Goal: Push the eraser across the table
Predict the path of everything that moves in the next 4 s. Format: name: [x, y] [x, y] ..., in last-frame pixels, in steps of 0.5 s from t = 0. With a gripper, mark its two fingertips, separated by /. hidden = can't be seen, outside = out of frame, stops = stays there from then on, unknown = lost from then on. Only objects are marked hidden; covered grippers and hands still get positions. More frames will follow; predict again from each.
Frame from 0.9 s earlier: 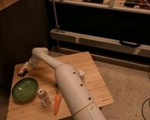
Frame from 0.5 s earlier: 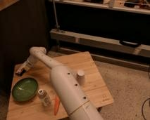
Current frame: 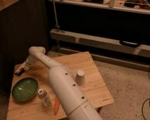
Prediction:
robot's right gripper: [26, 69]/[25, 70] [26, 69]/[25, 70] [37, 65]/[36, 66] [39, 64]/[38, 64] [39, 63]/[37, 65] [41, 60]/[35, 68] stops

